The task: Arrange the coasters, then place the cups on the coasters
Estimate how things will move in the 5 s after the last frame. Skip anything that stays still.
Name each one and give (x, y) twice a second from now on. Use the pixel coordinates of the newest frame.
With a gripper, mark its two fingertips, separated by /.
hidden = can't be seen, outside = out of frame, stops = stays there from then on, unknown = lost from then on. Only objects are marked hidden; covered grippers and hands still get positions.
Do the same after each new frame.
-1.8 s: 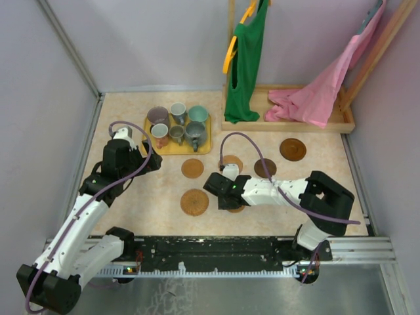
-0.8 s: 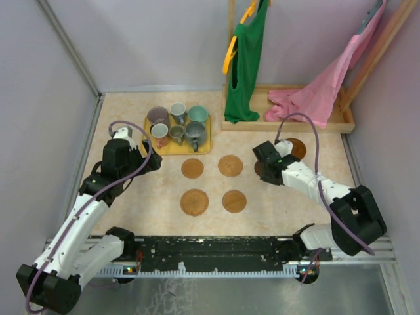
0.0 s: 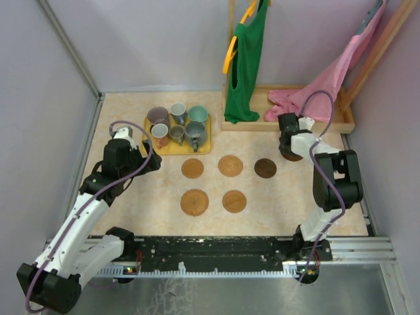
large dark brown wooden coaster: (293, 150) (293, 150) (294, 160) (292, 171) (281, 187) (274, 195) (270, 199) (269, 201) (270, 203) (271, 206) (272, 206)
robot's right gripper: (289, 151)/(293, 153) (292, 146)/(296, 148) (293, 151)/(297, 153) (294, 172)/(298, 175) (279, 188)/(284, 190) (271, 195)/(275, 197) (267, 199)/(272, 201) (267, 200)/(272, 202) (267, 201)/(272, 203) (266, 193)/(274, 196) (261, 181)/(269, 184)

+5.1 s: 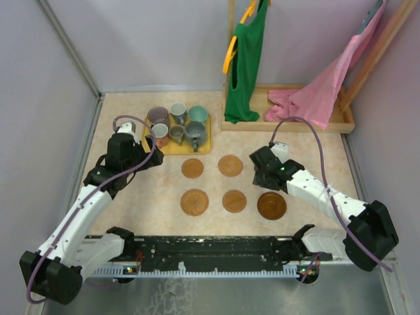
robot's left gripper: (141, 160)/(162, 154) (144, 154)/(165, 148) stops
robot's right gripper: (259, 180)/(270, 183) (253, 174)/(260, 175) (249, 184)/(254, 184) (263, 199)/(268, 200) (268, 207)/(272, 208) (268, 205)/(272, 206) (264, 198)/(268, 200) (264, 198)/(268, 199) stops

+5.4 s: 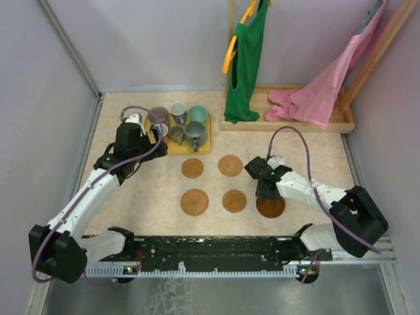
robot's right gripper: (264, 195)/(268, 196) (269, 202)/(273, 203) (269, 202)/(273, 204) (269, 201)/(273, 202) (268, 199)/(272, 200) (267, 197)/(271, 198) (264, 190)/(268, 191) (250, 192)/(254, 193) (232, 195)/(236, 195) (224, 199)/(228, 198) (220, 199)/(224, 198)

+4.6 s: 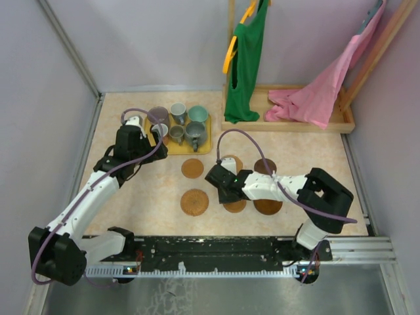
robot's left gripper: (145, 154)/(166, 149) (145, 155)/(166, 149) (145, 155)/(165, 149) (145, 154)/(165, 149) (145, 155)/(165, 150) (144, 155)/(165, 150) (144, 154)/(164, 149) (139, 156)/(160, 150) (135, 156)/(157, 150) (134, 160)/(156, 154) (134, 160)/(156, 154)
robot's right gripper: (223, 199)/(227, 198) (219, 199)/(223, 198) (219, 198)/(222, 198) (219, 199)/(223, 198) (217, 200)/(221, 199) (217, 193)/(221, 192) (206, 173)/(217, 170) (198, 157)/(212, 153) (194, 148)/(206, 145) (190, 141)/(199, 139) (192, 144)/(199, 142)

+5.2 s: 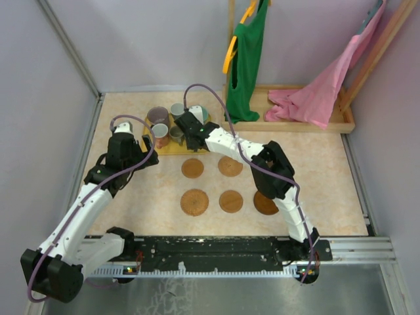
large blue-gray mug: (196, 135) (195, 134) (195, 134) (195, 134) (197, 132) (201, 131) hidden hidden (265, 163) stops
robot's right gripper: (193, 144)/(199, 143) (194, 145)/(198, 145) (195, 145)/(198, 144) (195, 144)/(198, 143) (198, 144)/(202, 143) (201, 138)/(204, 138) (223, 148)/(227, 147) (254, 161)/(257, 161) (264, 168)/(268, 168) (266, 170)/(270, 170) (266, 171)/(269, 171)

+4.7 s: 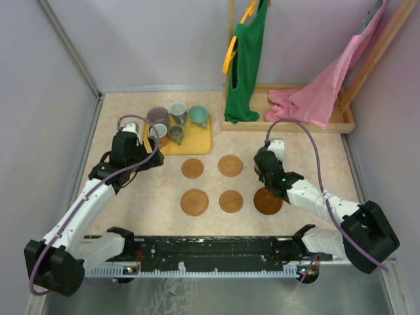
robot's left gripper: (141, 162)/(162, 156) (142, 162)/(162, 156) (142, 162)/(163, 156) (142, 162)/(163, 156) (142, 161)/(163, 156) (142, 161)/(162, 155) (138, 163)/(159, 157) (135, 166)/(156, 160) (131, 169)/(153, 162) (129, 170)/(151, 163) (128, 171)/(150, 164)
robot's right gripper: (266, 170)/(269, 170) (266, 171)/(269, 172) (266, 172)/(269, 173) (264, 172)/(269, 173) (264, 174)/(272, 175) (251, 157)/(264, 158) (215, 139)/(227, 137) (200, 133)/(209, 130) (200, 127)/(209, 124) (200, 123)/(207, 120) (200, 125)/(206, 123)

